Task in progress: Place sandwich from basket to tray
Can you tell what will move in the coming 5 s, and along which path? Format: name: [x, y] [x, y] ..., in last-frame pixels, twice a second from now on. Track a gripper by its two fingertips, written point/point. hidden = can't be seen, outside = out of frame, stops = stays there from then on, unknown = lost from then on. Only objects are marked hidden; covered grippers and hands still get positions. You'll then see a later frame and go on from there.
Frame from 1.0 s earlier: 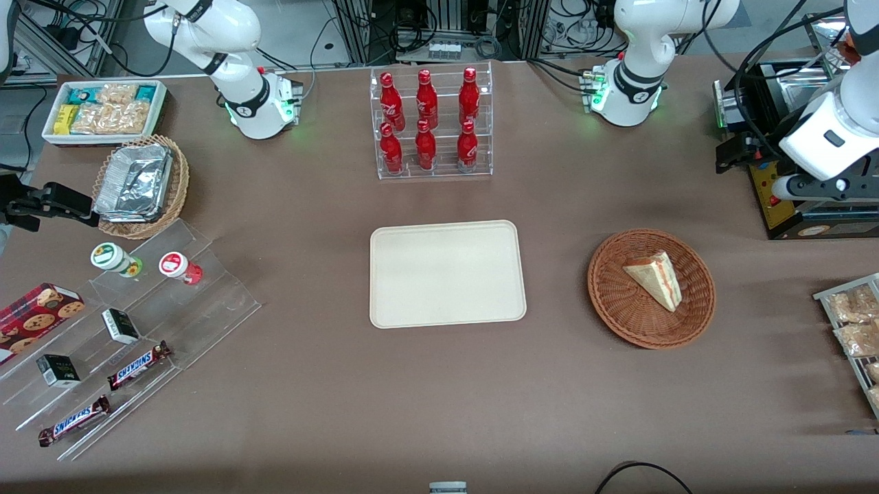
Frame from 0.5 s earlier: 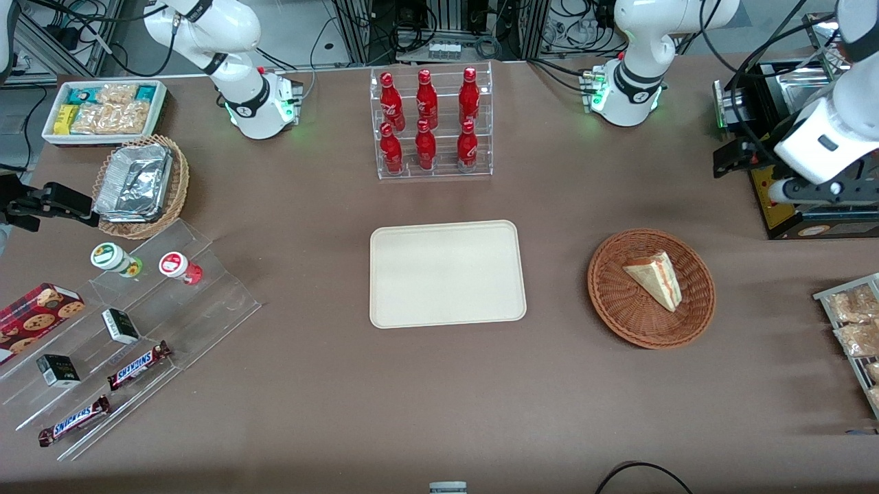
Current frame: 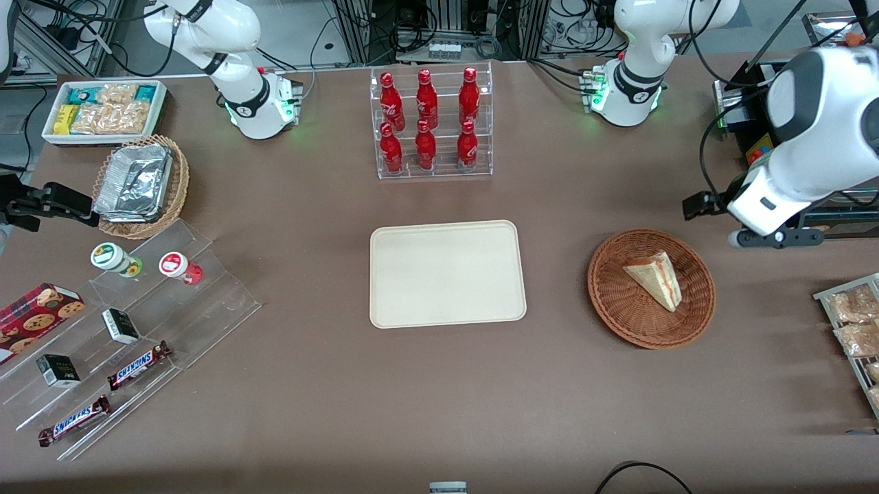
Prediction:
triangular sandwich: [655, 279] [655, 279] [655, 279] [655, 279] [655, 279] [655, 279] [641, 279] [583, 278] [520, 279] [466, 277] [455, 276]
gripper: [688, 215]/[735, 214] [672, 241]/[712, 231] [661, 267]/[691, 245] [654, 281]/[680, 256] [646, 281]/[670, 256] [650, 273]/[660, 263] [646, 270]/[651, 266] [583, 261]/[589, 258] [511, 262]/[518, 261] [461, 257]/[467, 256] [452, 260]/[458, 259]

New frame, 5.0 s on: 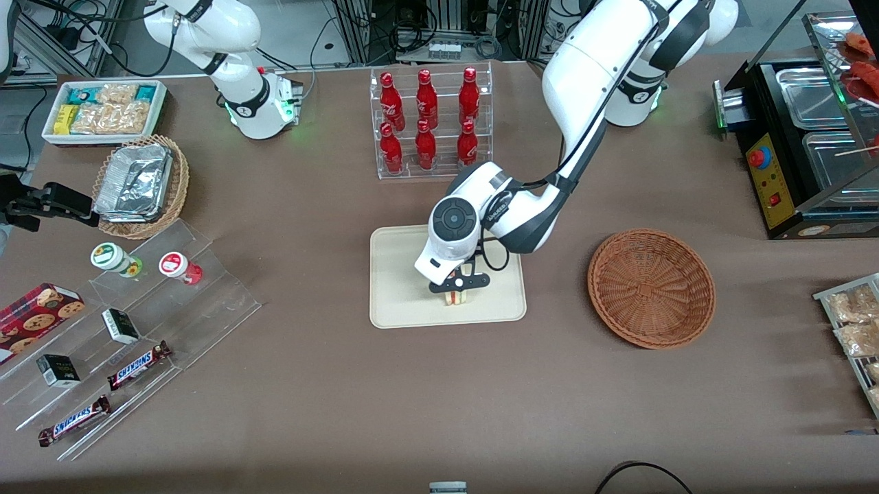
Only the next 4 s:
gripper: [452, 260]/[458, 259] [454, 261]/[459, 260] [452, 261]/[461, 260] [434, 262]/[470, 256] [444, 243]/[485, 239] [520, 261]/[566, 260] [613, 261]/[661, 264] [660, 239]/[710, 238] [700, 200]/[753, 199]

